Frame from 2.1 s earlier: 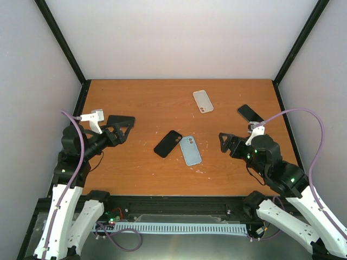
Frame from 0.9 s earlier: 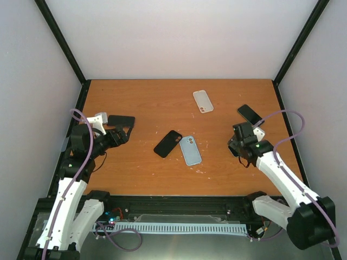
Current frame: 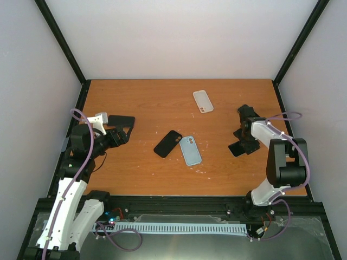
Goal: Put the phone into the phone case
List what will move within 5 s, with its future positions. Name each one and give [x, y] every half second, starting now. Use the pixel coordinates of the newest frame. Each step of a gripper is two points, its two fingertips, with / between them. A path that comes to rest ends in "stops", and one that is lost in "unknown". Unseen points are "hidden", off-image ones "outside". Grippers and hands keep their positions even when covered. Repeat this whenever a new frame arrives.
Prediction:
black phone case: [168, 144] [168, 144] [168, 144] [168, 144] [168, 144] [168, 144] [168, 147] [166, 154] [169, 159] stops
silver-edged black phone: [242, 146] [242, 146] [242, 146] [238, 148] [229, 151] [222, 152] [216, 151] [202, 151] [186, 150] [171, 150] [168, 155]
robot's left gripper: [116, 129]/[131, 126] [116, 129]/[132, 126] [119, 129]/[133, 126] [137, 141]/[146, 135] [153, 140]/[162, 137] [161, 143]/[165, 142] [160, 149]/[161, 149] [159, 161]/[160, 160] [152, 161]/[161, 155] [138, 151]/[149, 141] [137, 153]/[148, 143]
robot's right gripper: [241, 138]/[250, 151] [240, 139]/[249, 153] [240, 141]/[248, 152] [235, 143]/[245, 152] [222, 146]/[234, 153] [216, 146]/[229, 152] [208, 147]/[221, 152] [195, 147]/[207, 151] [176, 146]/[189, 148] [160, 148]/[173, 149] [160, 154]/[172, 155]

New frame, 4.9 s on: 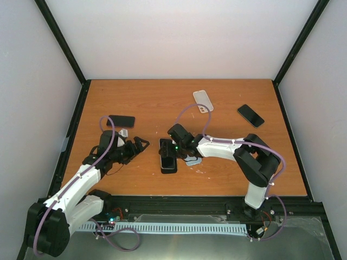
robot's left gripper: [137, 153]/[148, 143] [137, 153]/[148, 144] [138, 155]/[149, 145] [141, 157]/[151, 149] [150, 157]/[155, 153] [157, 158]/[160, 156] [160, 157]/[161, 156] [161, 157]/[163, 156] [159, 159]/[162, 157] stops
robot's right gripper: [160, 152]/[172, 153] [161, 156]/[173, 157] [161, 156]/[174, 158] [161, 154]/[176, 156] [172, 157]/[180, 158] [172, 159]/[179, 160] [170, 158]/[177, 159] [169, 158]/[176, 159] [167, 155]/[173, 157] [163, 153]/[168, 156] [166, 158]/[167, 158]

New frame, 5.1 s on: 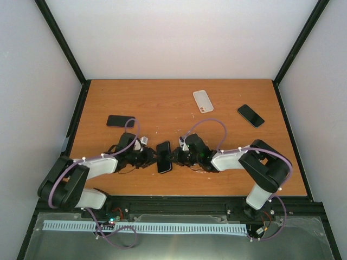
black phone case: [164, 158] [165, 152] [162, 151] [162, 152] [162, 153] [162, 154] [162, 150] [165, 138] [164, 134] stops
silver-edged black phone: [164, 157] [165, 152] [162, 151] [162, 152] [162, 153] [162, 154] [162, 150] [165, 138] [164, 134] stops
robot's left gripper: [157, 161]/[162, 157] [150, 144]/[157, 140] [154, 143]/[155, 143] [153, 144]/[153, 144] [153, 145]/[153, 145] [151, 141]/[151, 141] [151, 140]/[152, 139] [153, 147]/[155, 144] stops
robot's right gripper: [166, 157]/[167, 158] [169, 153]/[170, 153] [167, 151]/[168, 151] [167, 153]/[167, 153] [167, 154]/[168, 154] [167, 155]/[167, 155] [168, 154]/[168, 154] [170, 141]/[170, 142] [168, 135]/[168, 135] [167, 135]/[168, 136] [168, 138]/[168, 138]

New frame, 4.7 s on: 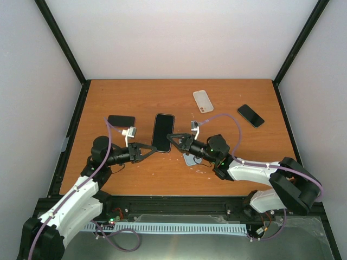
black phone case: [163, 133] [163, 136] [163, 139] [163, 147] [165, 157] [166, 164] stops
silver-edged black phone: [163, 133] [163, 136] [163, 139] [163, 147] [165, 157] [166, 164] stops
robot's left gripper: [155, 149]/[156, 148] [154, 148]/[155, 146] [155, 148]/[155, 148] [148, 149]/[155, 144] [137, 146]/[150, 139] [135, 146]/[148, 139] [134, 149]/[147, 141] stops
robot's right gripper: [168, 136]/[168, 136] [168, 139]/[168, 139] [168, 141]/[168, 141] [167, 147]/[168, 148] [167, 163]/[168, 164] [167, 163]/[171, 166] [169, 154]/[170, 154] [169, 152]/[169, 152] [170, 160]/[171, 160] [170, 173]/[171, 173] [175, 149]/[180, 149]

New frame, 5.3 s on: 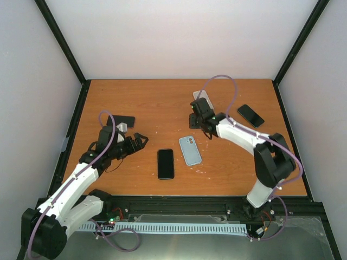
purple-edged black phone: [121, 121] [121, 121] [121, 121] [121, 121] [121, 122] [122, 124] [127, 134] [135, 143] [140, 146] [141, 145] [155, 144]
robot's left gripper: [133, 147]/[147, 139] [125, 138]/[141, 128] [115, 130]/[124, 113] [116, 128]/[122, 112] [118, 130]/[124, 115] [119, 130]/[124, 118] [125, 142]/[132, 129] [134, 151]/[143, 139] [138, 152]/[146, 140] [139, 153]/[147, 141] [139, 144]/[150, 129]
robot's right gripper: [193, 119]/[199, 119] [196, 113]/[203, 112] [191, 125]/[201, 125] [191, 128]/[201, 128] [190, 128]/[201, 128] [190, 127]/[200, 127] [182, 137]/[192, 138] [158, 145]/[166, 145] [150, 147]/[156, 147] [150, 149]/[151, 149] [161, 151]/[162, 151]

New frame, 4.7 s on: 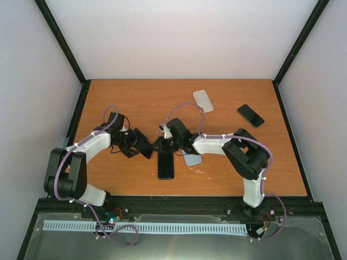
purple-edged black phone: [142, 145] [166, 144] [188, 146] [192, 147] [191, 146] [190, 146] [190, 144] [188, 144] [189, 144] [189, 144] [192, 144]
robot's left gripper: [138, 153]/[148, 138] [140, 139]/[150, 126] [149, 136]/[157, 128] [156, 140]/[163, 133] [164, 141]/[172, 134] [166, 142]/[174, 135] [167, 142]/[174, 135] [170, 140]/[176, 135] [172, 142]/[177, 137] [176, 140]/[179, 137] [180, 135]/[181, 134]
robot's right gripper: [151, 149]/[152, 149] [170, 150]/[171, 150] [196, 149]/[197, 149] [198, 153]/[199, 153] [195, 153]/[196, 153] [196, 152]/[197, 152] [196, 152]/[197, 152] [193, 152]/[194, 152] [193, 153]/[194, 153] [194, 152]/[198, 151] [198, 150]/[203, 149]

